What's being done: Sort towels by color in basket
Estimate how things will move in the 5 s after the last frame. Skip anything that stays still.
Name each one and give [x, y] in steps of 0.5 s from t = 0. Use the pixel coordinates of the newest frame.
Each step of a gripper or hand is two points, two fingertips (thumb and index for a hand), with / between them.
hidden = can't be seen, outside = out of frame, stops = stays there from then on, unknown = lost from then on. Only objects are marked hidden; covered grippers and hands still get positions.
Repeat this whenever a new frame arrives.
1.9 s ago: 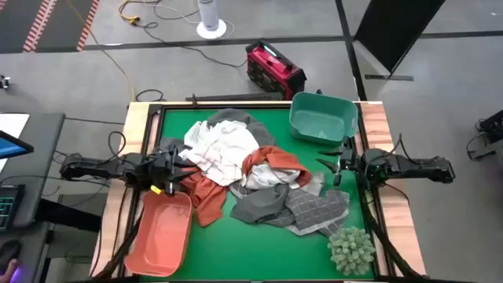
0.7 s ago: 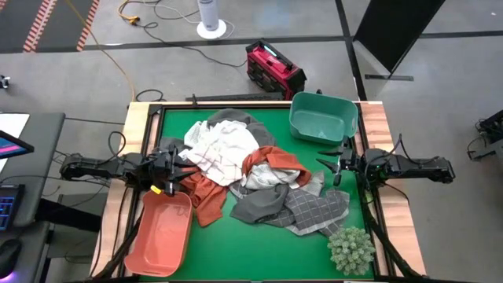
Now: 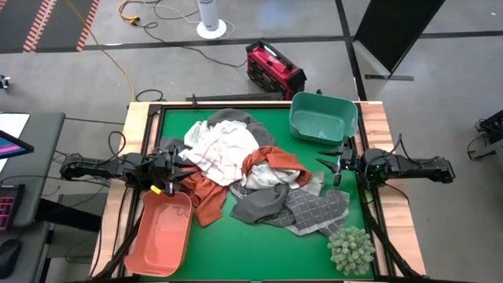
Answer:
dark grey towel: [255, 178] [255, 178] [255, 178] [255, 178] [255, 178] [255, 178] [255, 177] [256, 174] [255, 164] [251, 157] [248, 158]
grey checked towel: [299, 209] [299, 209] [299, 209] [299, 209] [299, 209] [299, 209] [299, 208] [302, 206] [296, 207] [283, 206] [280, 207]
rust orange towel: [276, 162] [276, 162] [276, 162] [276, 162] [276, 162] [276, 162] [276, 161] [277, 160] [273, 156] [273, 139] [275, 140]
light grey towel: [280, 179] [280, 179] [280, 179] [280, 179] [280, 179] [280, 179] [280, 178] [281, 175] [284, 163] [297, 161] [297, 165]
robot's left gripper: [197, 168]/[197, 173] [194, 164]/[194, 169] [193, 159]/[193, 163] [191, 153]/[191, 157] [190, 140]/[191, 145] [192, 137]/[193, 142] [193, 138]/[194, 143] [191, 138]/[193, 142] [191, 138]/[192, 143] [202, 154]/[202, 160] [230, 159]/[231, 169]
robot's right gripper: [316, 159]/[318, 151] [318, 153]/[319, 147] [322, 149]/[322, 143] [306, 157]/[306, 151] [278, 182]/[279, 174] [269, 205]/[268, 190] [269, 209]/[267, 196] [271, 193]/[271, 192] [273, 174]/[273, 172] [268, 161]/[268, 158] [257, 156]/[258, 153]

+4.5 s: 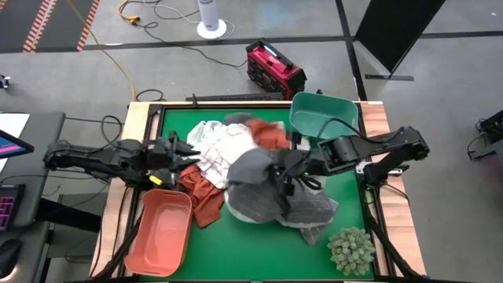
dark grey towel: [251, 157] [248, 158] [245, 159] [244, 159] [247, 155] [263, 139] [279, 122] [296, 105] [317, 91] [336, 81] [358, 75]
white towel: [221, 151] [222, 150] [222, 149] [222, 149] [223, 148] [223, 148] [224, 147] [225, 146] [228, 147] stops
rust orange towel: [273, 139] [275, 140] [277, 141] [278, 142] [279, 142] [281, 143] stops
robot's left gripper: [202, 154]/[202, 160] [230, 159]/[231, 169] [233, 162]/[233, 175] [221, 159]/[220, 172] [223, 160]/[223, 172] [223, 160]/[223, 172] [221, 159]/[220, 172] [216, 158]/[216, 170] stops
robot's right gripper: [268, 161]/[268, 158] [257, 156]/[258, 153] [257, 167]/[260, 155] [252, 172]/[254, 163] [234, 169]/[237, 155] [242, 154]/[242, 153] [290, 103]/[291, 102] [325, 64]/[326, 64] [359, 43]/[360, 43] outside outside

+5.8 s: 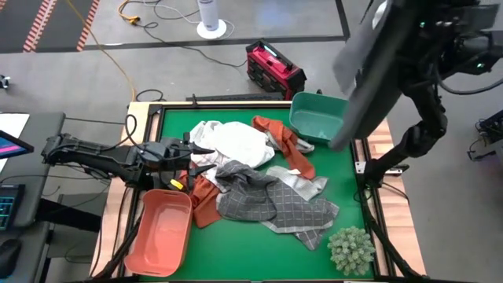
dark grey towel: [373, 67] [370, 67] [364, 66] [349, 54] [345, 49] [329, 68] [340, 85] [355, 82] [350, 83] [341, 91] [334, 96]
hand on the right: outside outside outside [436, 223]/[443, 250] [418, 242]/[428, 264] outside outside outside outside outside outside
robot's right gripper: outside outside outside outside outside outside outside outside [338, 1]/[338, 0] [397, 2]/[398, 1] [349, 21]/[350, 21]

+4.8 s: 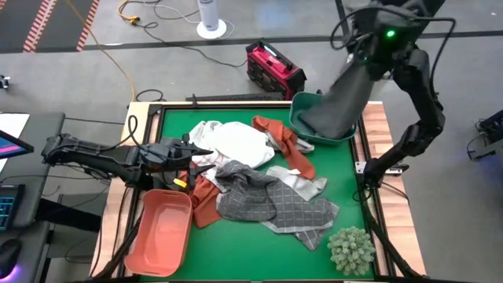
dark grey towel: [343, 97] [320, 93] [316, 96] [324, 102] [325, 105] [322, 113] [322, 123] [322, 114] [322, 108] [322, 116] [321, 117]
robot's right gripper: [381, 9]/[381, 8] [322, 28]/[323, 27] [350, 46]/[350, 45] [364, 49]/[364, 49] [384, 45]/[384, 45] [368, 58]/[368, 58] [330, 100]/[330, 100] [316, 74]/[317, 73] [344, 46]/[344, 46] [331, 85]/[332, 85] [313, 85]/[314, 85]

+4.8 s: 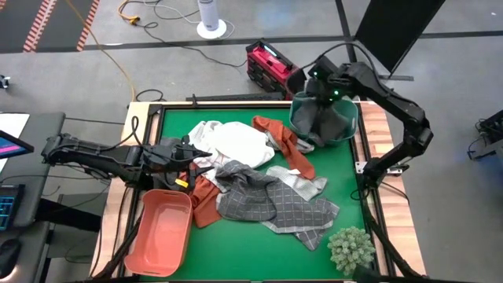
dark grey towel: [320, 120] [324, 113] [328, 105] [324, 110] [320, 110] [315, 111] [316, 116] [319, 120] stops
robot's right gripper: [317, 101]/[317, 100] [345, 61]/[345, 61] [375, 51]/[375, 51] [349, 71]/[349, 70] [301, 61]/[301, 60] [284, 84]/[285, 84] [309, 118]/[309, 118] [327, 116]/[327, 116] [347, 122]/[347, 121] [339, 121]/[341, 120] [334, 122]/[338, 116]

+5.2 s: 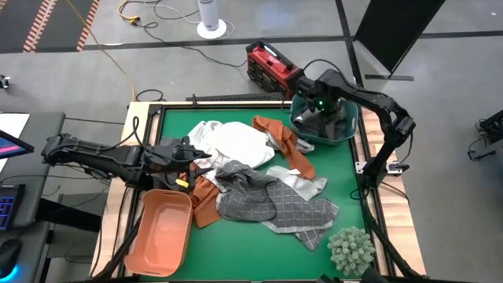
grey checked towel: [273, 204] [273, 204] [273, 204] [273, 204] [273, 204] [273, 204] [273, 204] [273, 204] [273, 199] [272, 190] [270, 182]
robot's right gripper: [330, 121]/[336, 112] [319, 113]/[327, 103] [323, 127]/[331, 119] [323, 120]/[331, 113] [313, 126]/[321, 120] [311, 115]/[321, 108] [279, 113]/[286, 104] [245, 175]/[246, 162] [237, 183]/[238, 171] [239, 177]/[239, 177] [256, 133]/[256, 132]

